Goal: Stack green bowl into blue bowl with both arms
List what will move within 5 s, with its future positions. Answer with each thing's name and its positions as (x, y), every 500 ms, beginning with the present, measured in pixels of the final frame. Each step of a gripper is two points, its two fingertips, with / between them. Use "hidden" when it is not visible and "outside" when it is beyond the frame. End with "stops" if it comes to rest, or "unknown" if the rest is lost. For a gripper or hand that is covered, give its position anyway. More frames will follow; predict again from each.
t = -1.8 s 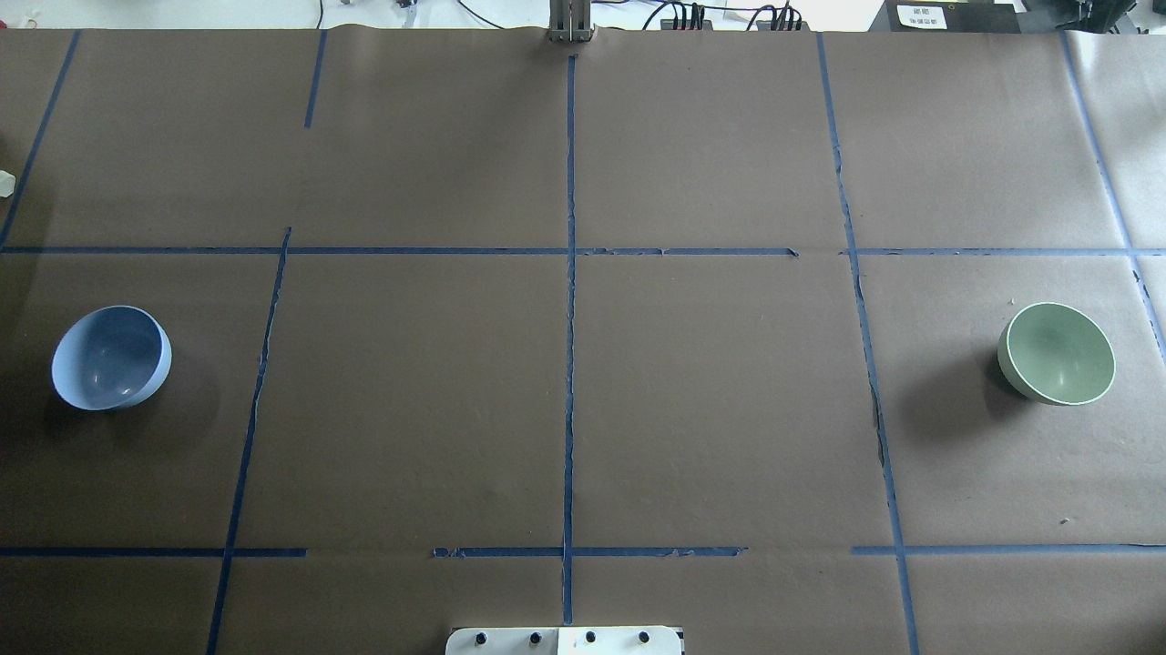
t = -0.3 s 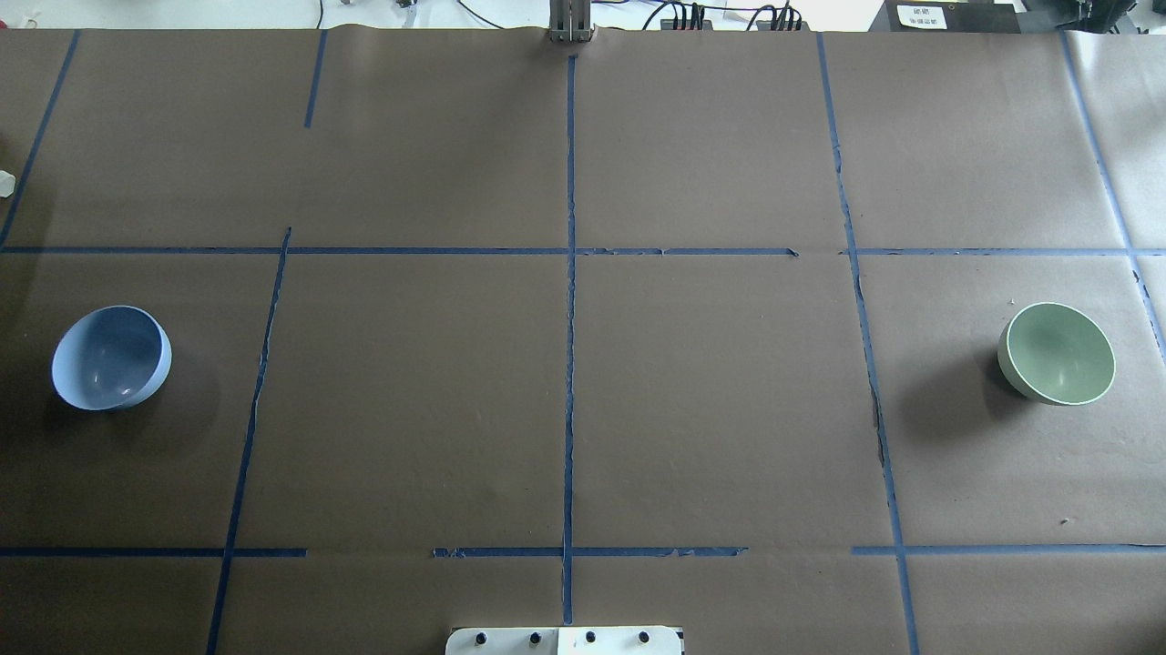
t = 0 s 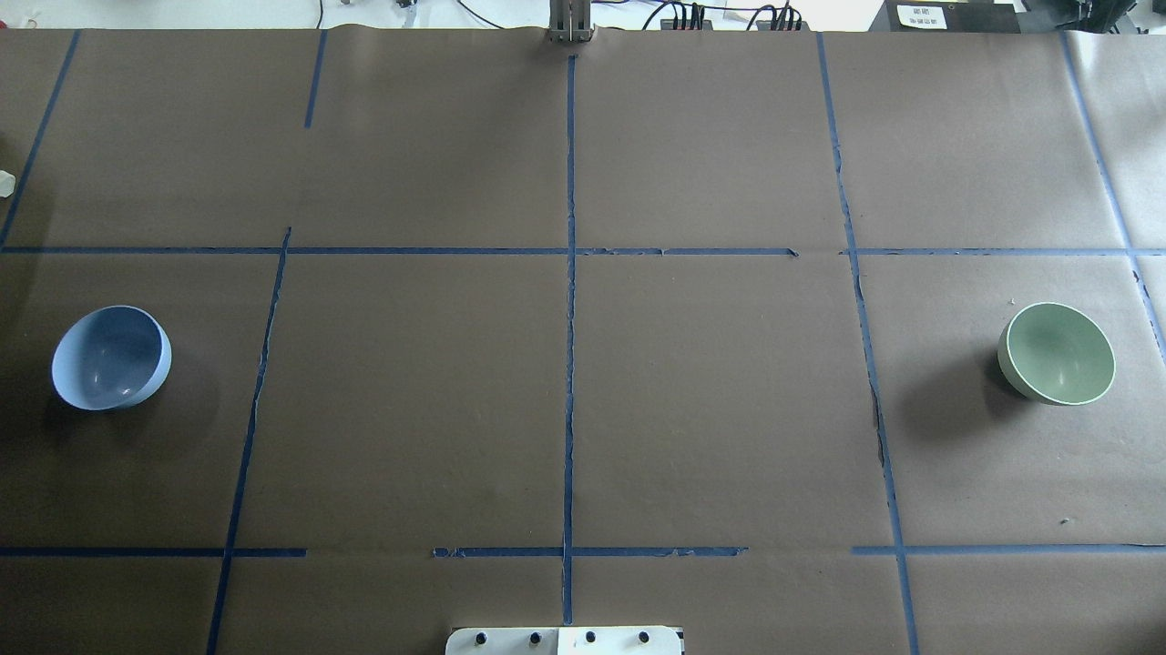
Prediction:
blue bowl: (111, 358) (111, 358) (111, 358) (113, 358) (155, 328) (283, 276) (506, 295) (566, 342) (563, 352) stops
robot's left gripper: outside outside/(47, 330) (17, 358)/(84, 357) (46, 359)/(99, 355) (99, 342)/(103, 342) (225, 277)/(229, 276) (455, 312)/(459, 311) (516, 356)/(520, 356) (511, 362)/(522, 359) (401, 329)/(470, 326) (76, 246)/(149, 264)

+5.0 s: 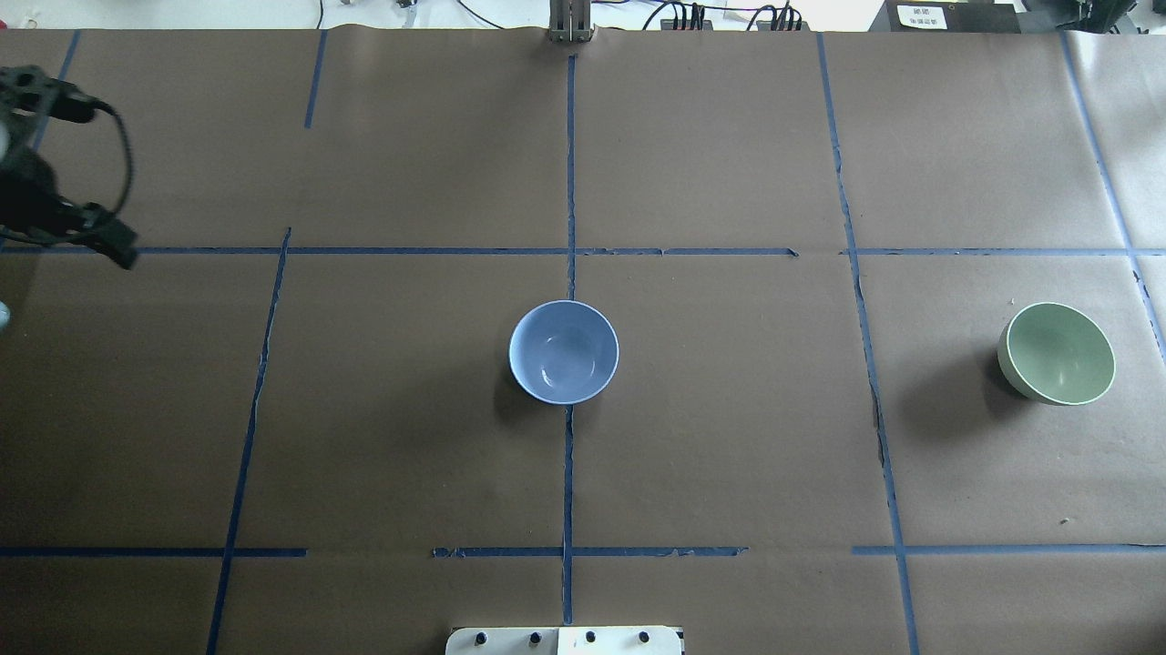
green bowl: (1057, 353) (1057, 353) (1057, 353) (1057, 353) (1040, 344) (975, 316) (792, 262) (601, 301) (552, 336) (561, 341) (563, 344)
robot's left gripper: (63, 244)/(136, 263) outside outside outside outside outside stops
robot's right gripper: outside outside (1119, 308)/outside (1057, 342)/(1111, 341) (1066, 355)/(1081, 355) (1021, 318)/(1024, 318) (819, 276)/(822, 277) (628, 333)/(631, 334) (595, 362)/(598, 363) (603, 360)/(610, 363) (588, 342)/(638, 366)

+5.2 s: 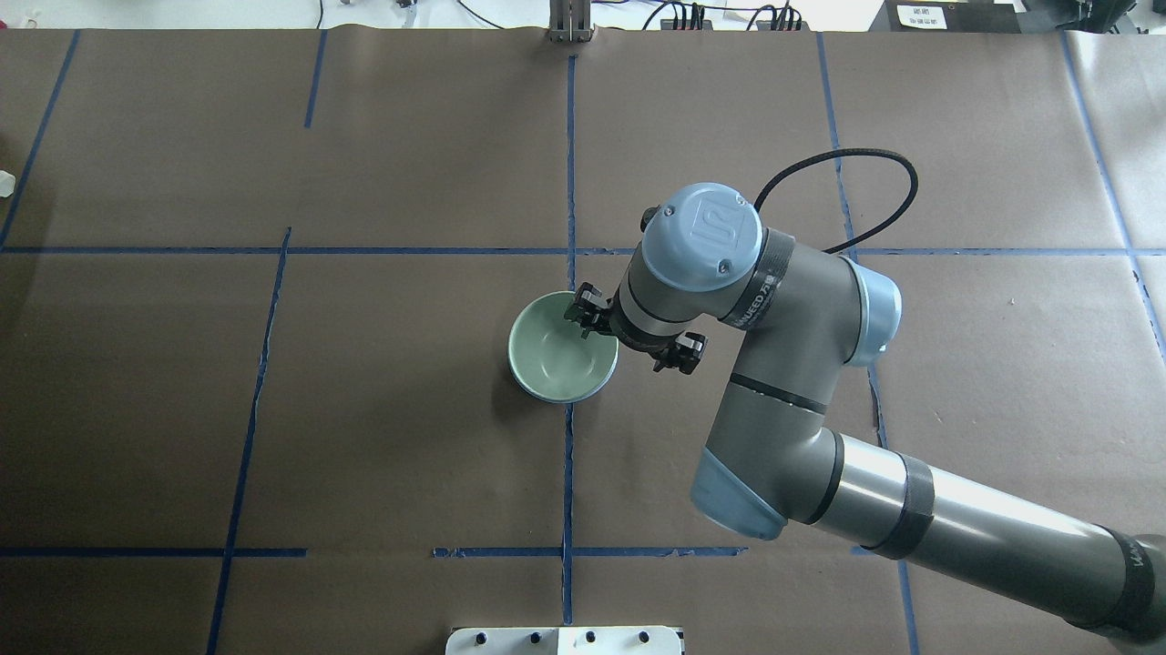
robot's right gripper: (589, 331)/(653, 360) (688, 280)/(762, 294) (956, 227)/(1029, 219) outside outside outside outside outside outside outside outside

